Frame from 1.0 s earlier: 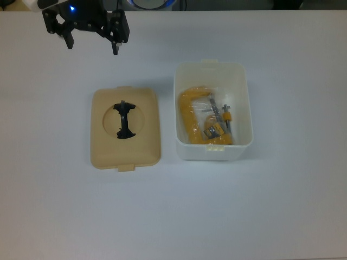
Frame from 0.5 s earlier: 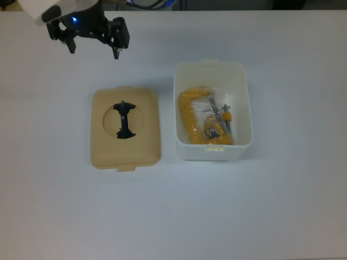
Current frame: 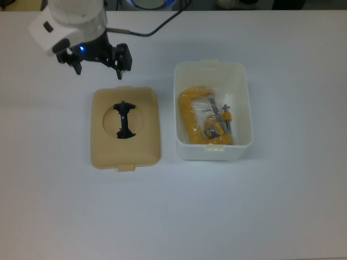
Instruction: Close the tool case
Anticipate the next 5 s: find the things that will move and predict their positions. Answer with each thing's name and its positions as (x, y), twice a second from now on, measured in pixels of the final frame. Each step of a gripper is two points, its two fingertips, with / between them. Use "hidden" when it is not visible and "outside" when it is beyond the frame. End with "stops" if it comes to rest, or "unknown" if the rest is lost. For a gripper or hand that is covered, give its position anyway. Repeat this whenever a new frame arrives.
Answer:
tan lid with black handle: (126, 128) (126, 128) (126, 128) (126, 128) (127, 128) (126, 128) (118, 126) (111, 112) (120, 96) (148, 96) (171, 96)
gripper: (82, 72)/(119, 77) (86, 93)/(122, 97) (103, 101)/(137, 103) (106, 111)/(138, 114) (122, 118)/(141, 119) (127, 120)/(130, 120) (121, 117)/(124, 117) (110, 101)/(113, 101) (119, 80)/(123, 81) (148, 81)/(152, 82) (172, 82)/(175, 82)

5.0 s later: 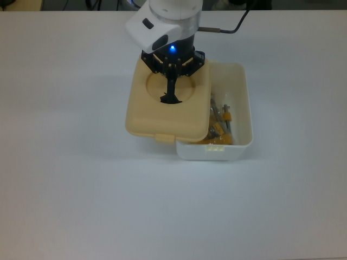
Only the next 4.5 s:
tan lid with black handle: (170, 96) (194, 94) (210, 97) (214, 96) (216, 98) (216, 98) (214, 100) stops
gripper: (171, 82)/(174, 82) (196, 80)/(199, 80) (211, 84)/(214, 84) (218, 82)/(221, 82) (223, 84)/(226, 84) (223, 86)/(226, 86) (216, 87)/(219, 88) (208, 90)/(224, 91) (201, 86)/(236, 87) (187, 60)/(226, 62)

